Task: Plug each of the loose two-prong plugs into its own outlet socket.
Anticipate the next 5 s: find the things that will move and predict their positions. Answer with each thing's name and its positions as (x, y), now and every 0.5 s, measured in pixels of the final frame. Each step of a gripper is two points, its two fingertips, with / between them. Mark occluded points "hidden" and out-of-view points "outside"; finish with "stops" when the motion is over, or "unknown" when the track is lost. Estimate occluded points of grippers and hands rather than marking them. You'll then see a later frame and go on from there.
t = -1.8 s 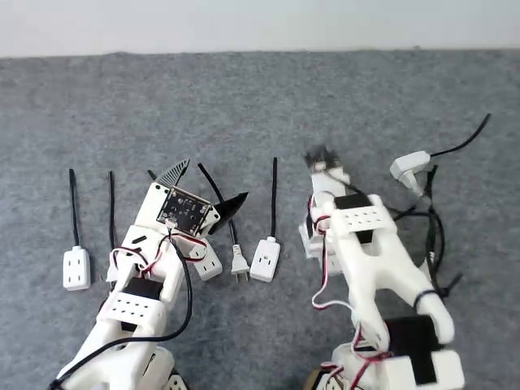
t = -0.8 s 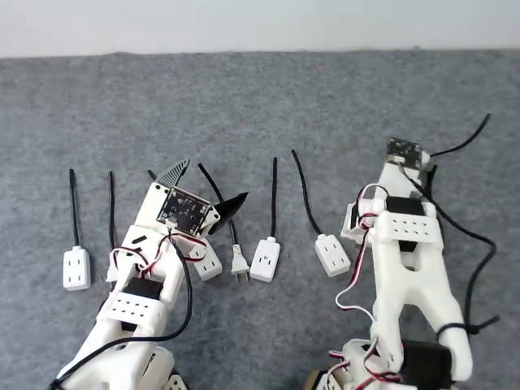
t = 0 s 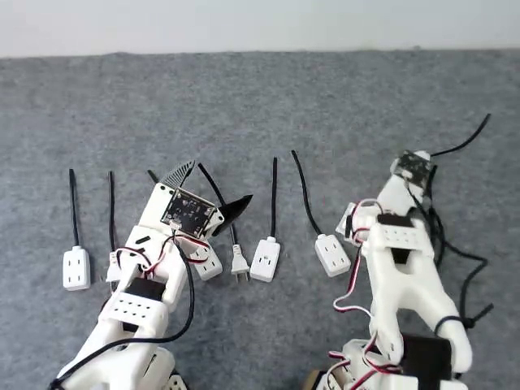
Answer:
white two-prong plug with black cord: hidden hidden hidden hidden hidden (374, 188) (351, 198) (328, 208) (323, 210) stops
left gripper: (195, 160)/(253, 195) (195, 160)/(253, 195) (196, 160)/(253, 195) (197, 160)/(255, 196) (199, 161)/(256, 197) (200, 161)/(258, 197) (202, 164)/(259, 201) (205, 168)/(261, 206) (206, 168)/(261, 206) (196, 164)/(252, 199) (190, 160)/(248, 193)
right gripper: (367, 217)/(387, 233) (367, 220)/(380, 232) (366, 223)/(373, 231) (364, 213)/(370, 221) (362, 204)/(368, 211) (359, 194)/(366, 201) (346, 200)/(357, 212) (333, 205)/(348, 223) (303, 204)/(322, 223) (287, 190)/(308, 212) (288, 197)/(307, 217)

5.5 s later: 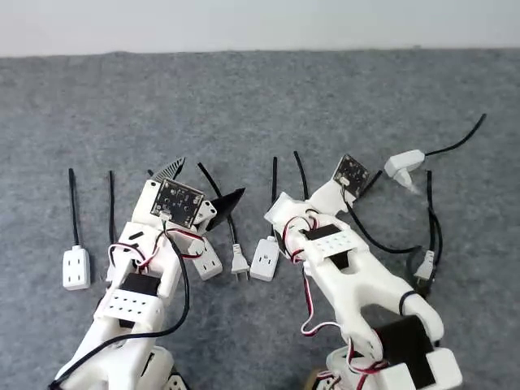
white two-prong plug with black cord: (323, 210) hidden hidden hidden hidden (326, 158) (320, 132) (274, 120) (245, 132) (244, 136) (243, 141)
left gripper: (185, 158)/(245, 188) (186, 157)/(245, 188) (186, 157)/(245, 188) (188, 158)/(247, 189) (190, 159)/(249, 191) (196, 162)/(254, 196) (211, 169)/(266, 208) (208, 163)/(267, 208) (198, 171)/(260, 218) (196, 173)/(259, 221) (195, 174)/(258, 224)
right gripper: (292, 210)/(309, 227) (297, 211)/(309, 224) (301, 212)/(309, 222) (299, 202)/(308, 211) (296, 190)/(307, 197) (294, 178)/(307, 183) (291, 166)/(306, 166) (255, 160)/(271, 155) (232, 178)/(249, 171) (233, 181)/(251, 173) (234, 183)/(252, 175)

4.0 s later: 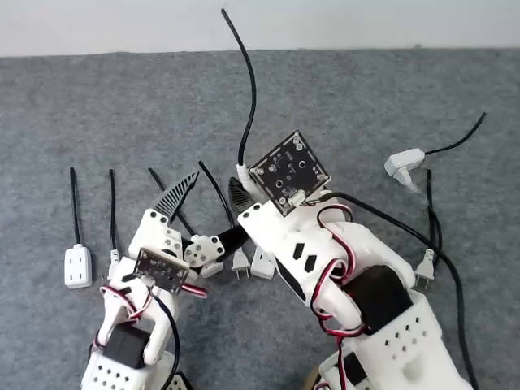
white two-prong plug with black cord: (245, 132) (244, 136) (243, 141) (245, 148) (260, 168) (274, 191) (274, 201) (249, 193) (254, 186) (258, 185) (259, 184)
left gripper: (198, 171)/(260, 218) (196, 173)/(259, 221) (195, 174)/(258, 224) (192, 175)/(255, 226) (183, 170)/(249, 219) (173, 167)/(243, 209) (174, 167)/(243, 209) (161, 165)/(234, 204) stops
right gripper: (232, 178)/(249, 171) (233, 181)/(251, 173) (234, 183)/(252, 175) (234, 188)/(252, 179) (231, 200)/(249, 190) (229, 204)/(244, 194) (232, 211)/(247, 200) (239, 220)/(256, 204) (246, 219)/(263, 202) (247, 215)/(264, 197) (246, 210)/(263, 193)

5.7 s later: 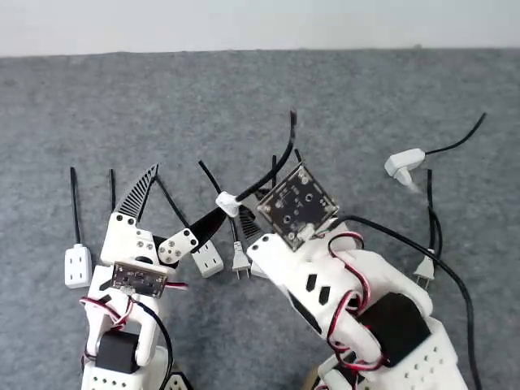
white two-prong plug with black cord: (259, 180) (273, 149) (270, 277) (285, 279) (301, 281) stops
left gripper: (158, 164)/(232, 202) (159, 164)/(235, 197) (158, 164)/(236, 196) (157, 164)/(235, 195) (155, 165)/(233, 194) (159, 160)/(234, 189) (164, 156)/(236, 185) (164, 162)/(236, 189) (146, 169)/(220, 192) (148, 175)/(220, 199) (148, 175)/(220, 197)
right gripper: (240, 205)/(256, 190) (234, 209)/(249, 194) (235, 209)/(249, 194) (259, 198)/(276, 190) (284, 187)/(304, 185) (288, 189)/(310, 190) (285, 196)/(307, 196) (273, 211)/(296, 208) (272, 242)/(294, 242) (269, 261)/(292, 260) (270, 261)/(293, 260)

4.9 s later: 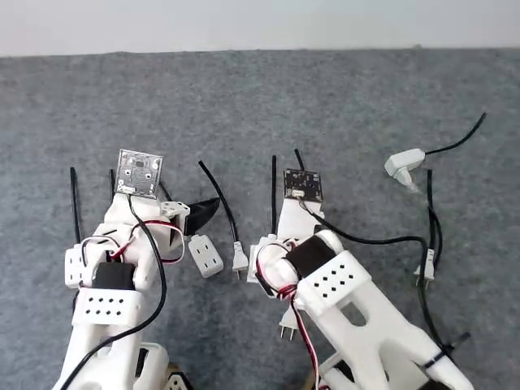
white two-prong plug with black cord: (304, 281) (304, 281) (304, 281) (304, 281) (304, 281) (304, 281) (304, 281) (304, 281) (300, 281) (293, 280) (298, 262)
right gripper: (270, 259)/(292, 258) (271, 268)/(295, 267) (273, 277)/(297, 276) (277, 281)/(301, 280) (286, 285)/(309, 284) (288, 288)/(310, 286) (286, 294)/(308, 292) (286, 299)/(305, 298) (287, 299)/(300, 298) (286, 300)/(295, 298) (293, 282)/(303, 278)

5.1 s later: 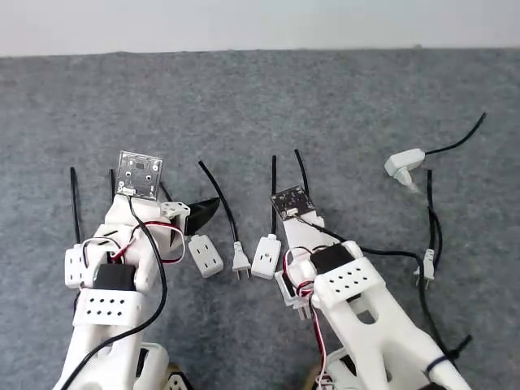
white two-prong plug with black cord: (300, 258) hidden hidden (262, 158) (226, 169) (199, 195) (190, 208) (198, 218) (211, 234) (224, 250) (250, 272)
left gripper: (148, 175)/(220, 197) (148, 175)/(220, 197) (172, 180)/(240, 213) (193, 193)/(256, 237) (200, 202)/(259, 253) (199, 201)/(259, 254) (201, 203)/(259, 258) (198, 201)/(258, 253) (190, 194)/(255, 239) (182, 187)/(252, 226) (159, 181)/(233, 211)
right gripper: (295, 277)/(305, 273) (290, 259)/(299, 253) (287, 217)/(297, 210) (272, 191)/(282, 184) (245, 210)/(256, 200) (224, 242)/(233, 230) (215, 255)/(222, 243) (215, 257)/(222, 245) (216, 260)/(223, 246) (218, 263)/(224, 248) (222, 262)/(228, 249)

